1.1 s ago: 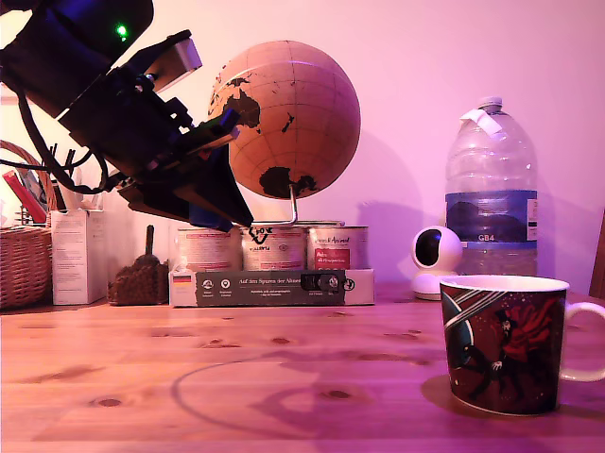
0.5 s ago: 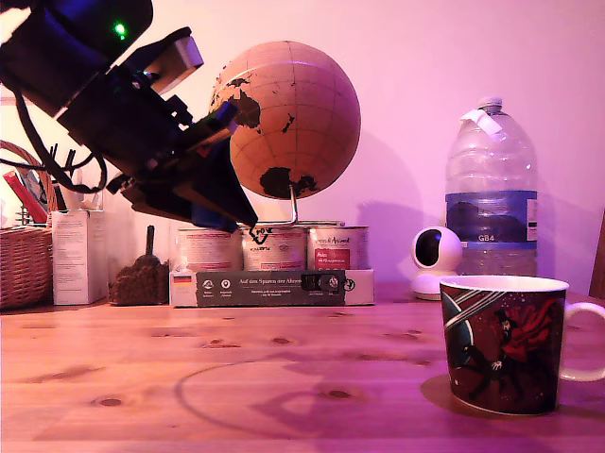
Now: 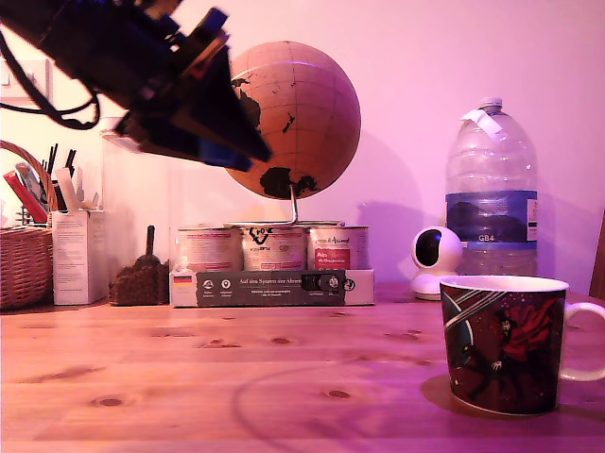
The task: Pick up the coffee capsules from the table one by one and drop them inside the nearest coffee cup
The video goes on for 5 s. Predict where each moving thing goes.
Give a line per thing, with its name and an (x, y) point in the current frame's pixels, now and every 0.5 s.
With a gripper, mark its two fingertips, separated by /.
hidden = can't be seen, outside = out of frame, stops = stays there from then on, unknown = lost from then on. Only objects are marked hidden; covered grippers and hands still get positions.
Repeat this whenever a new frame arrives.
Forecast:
blue coffee capsule: (224, 154) (283, 138) (336, 165) (423, 154) (465, 198) (474, 252) (481, 249) hidden hidden hidden hidden
gripper: (253, 169)/(269, 160) (317, 152)/(336, 142) (361, 166)/(383, 158) (451, 173)/(477, 165) (495, 206)/(522, 202) (498, 277)/(525, 278) (506, 275)/(533, 276) (486, 274)/(553, 278) (495, 267)/(556, 270) (512, 172)/(519, 171) (349, 148)/(349, 148)

